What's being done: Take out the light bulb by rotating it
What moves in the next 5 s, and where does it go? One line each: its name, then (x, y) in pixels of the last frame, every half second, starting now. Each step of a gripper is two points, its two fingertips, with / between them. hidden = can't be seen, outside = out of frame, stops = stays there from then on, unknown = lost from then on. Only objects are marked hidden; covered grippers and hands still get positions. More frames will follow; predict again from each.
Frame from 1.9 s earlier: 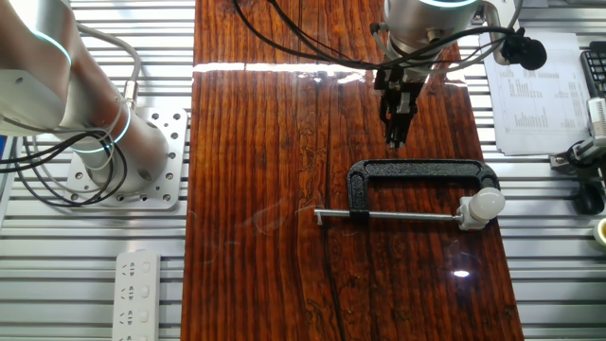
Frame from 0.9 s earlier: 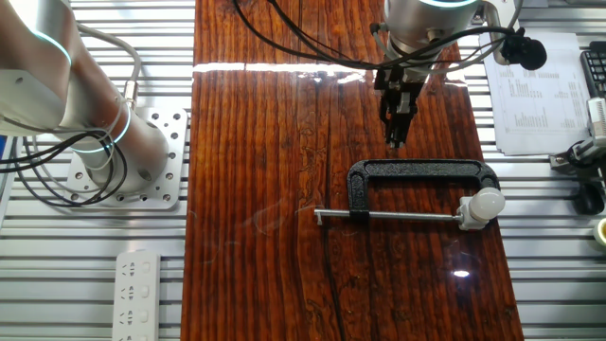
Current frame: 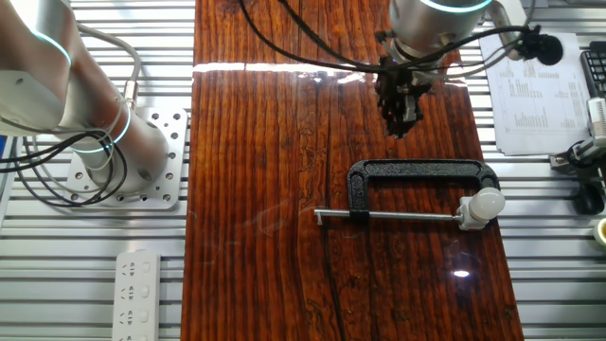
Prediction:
gripper: (383, 105)/(391, 132) (388, 120)/(389, 123) (402, 131)/(402, 131) (429, 147)/(429, 147) (437, 153)/(437, 153) (436, 152)/(436, 152) (436, 152)/(436, 152) (436, 152)/(436, 152) (439, 153)/(439, 153) (464, 169)/(464, 169) (502, 180)/(502, 180)

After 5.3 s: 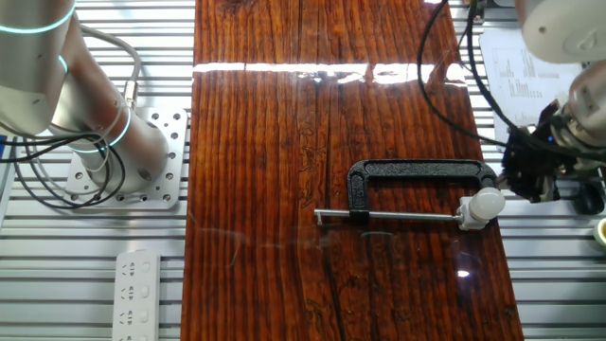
gripper: (504, 184)/(504, 184) (499, 190)/(500, 192) (498, 188)/(503, 200) (495, 180)/(505, 209) (488, 181)/(498, 213) (486, 182)/(493, 214) (484, 186)/(491, 214) (485, 190)/(491, 213) (484, 191)/(492, 214) stops

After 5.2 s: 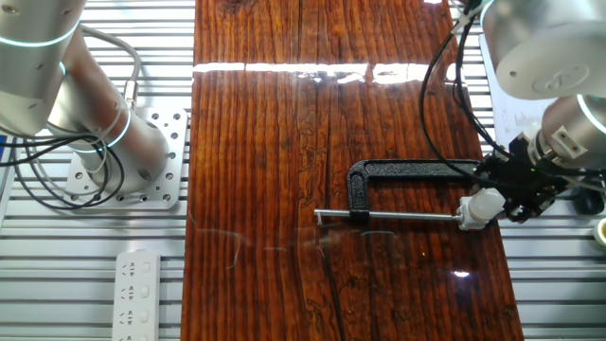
gripper: (478, 194)/(497, 212) (477, 196)/(499, 210) (476, 199)/(500, 207) (477, 199)/(502, 205) (481, 198)/(514, 206) (476, 193)/(520, 211) (484, 191)/(515, 219) (486, 183)/(510, 221) (489, 185)/(502, 218) (491, 183)/(497, 215) (488, 185)/(493, 217)

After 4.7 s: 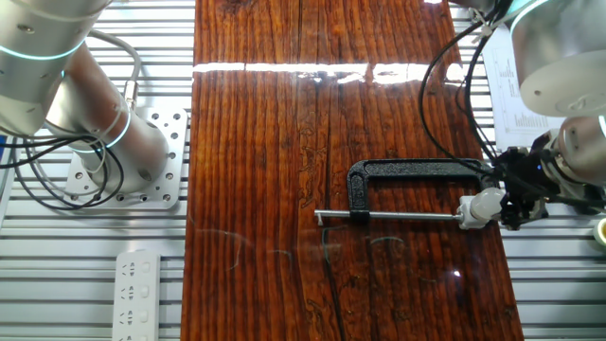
gripper: (491, 183)/(496, 215) (488, 187)/(493, 217) (486, 190)/(491, 214) (485, 190)/(493, 214) (483, 191)/(495, 213) (480, 193)/(497, 212) (479, 195)/(500, 210) (478, 197)/(502, 207) (477, 198)/(502, 205) stops

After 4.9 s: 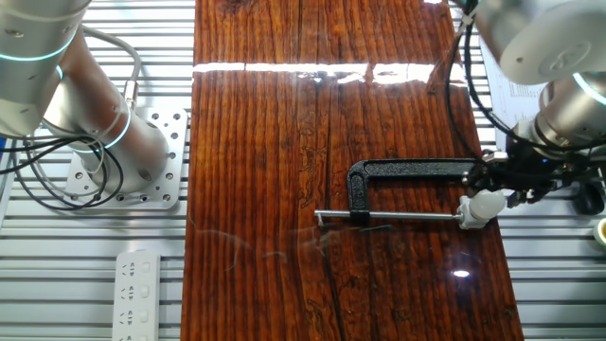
gripper: (476, 195)/(506, 203) (475, 188)/(528, 214) (482, 187)/(517, 221) (488, 183)/(510, 224) (485, 178)/(498, 221) (485, 183)/(494, 215) (485, 183)/(493, 215) (485, 183)/(494, 215) (485, 183)/(493, 215) (485, 185)/(493, 217) (485, 192)/(491, 216)

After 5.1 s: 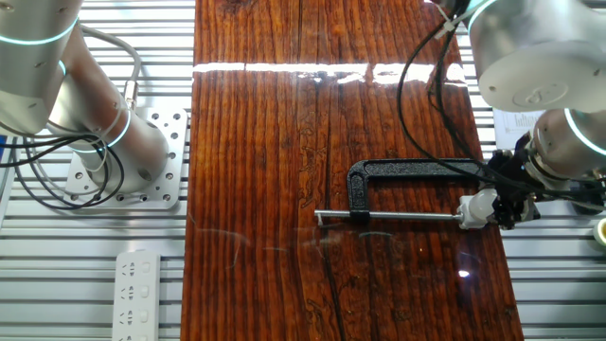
gripper: (486, 192)/(492, 216) (486, 192)/(493, 216) (485, 193)/(493, 216) (483, 193)/(495, 216) (482, 194)/(498, 214) (480, 195)/(500, 212) (478, 197)/(501, 209) (477, 200)/(502, 206) (477, 202)/(502, 203) (478, 202)/(503, 200) (480, 202)/(504, 199)

